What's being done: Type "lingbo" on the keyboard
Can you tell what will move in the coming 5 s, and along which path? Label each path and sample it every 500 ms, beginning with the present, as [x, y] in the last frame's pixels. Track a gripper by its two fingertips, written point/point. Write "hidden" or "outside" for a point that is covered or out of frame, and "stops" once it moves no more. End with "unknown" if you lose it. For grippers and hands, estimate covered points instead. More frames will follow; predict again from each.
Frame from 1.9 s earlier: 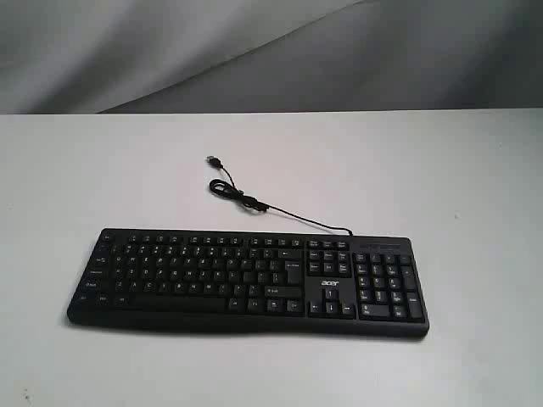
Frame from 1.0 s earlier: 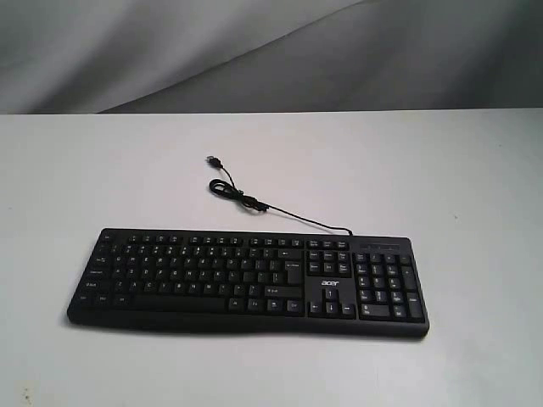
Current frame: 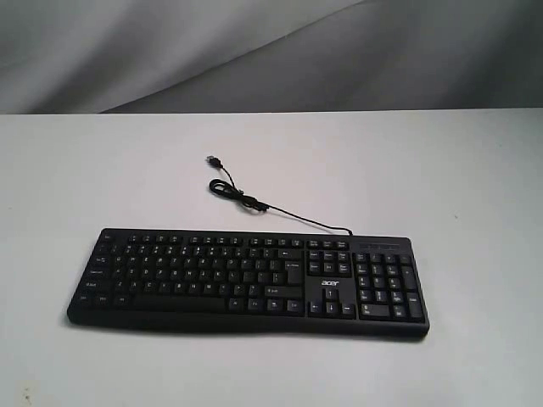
robot's right gripper: outside [263, 193]/[263, 193] [225, 261]/[225, 261] [227, 266]/[227, 266] [227, 272]/[227, 272] [223, 258]/[223, 258] [204, 252]/[204, 252] [208, 256]/[208, 256] [209, 260]/[209, 260] [185, 273]/[185, 273] [187, 282]/[187, 282]

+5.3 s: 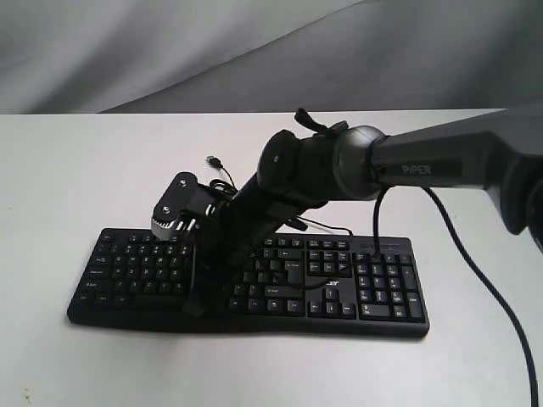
robot's right gripper: [186, 282]/[186, 282] [167, 270]/[167, 270] [169, 271]/[169, 271] [165, 266]/[165, 266] [167, 280]/[167, 280] [169, 284]/[169, 284] [181, 253]/[181, 253] [222, 251]/[222, 251] [220, 253]/[220, 253] [223, 255]/[223, 255] [225, 259]/[225, 259]

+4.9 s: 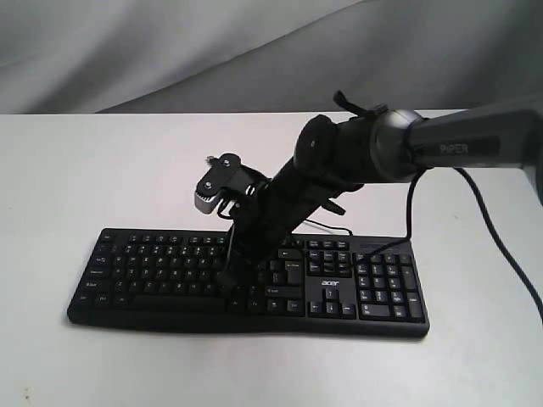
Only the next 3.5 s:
robot's right gripper: [225, 259]/[225, 259] [228, 172]/[228, 172] [297, 15]/[297, 15] outside outside outside outside outside

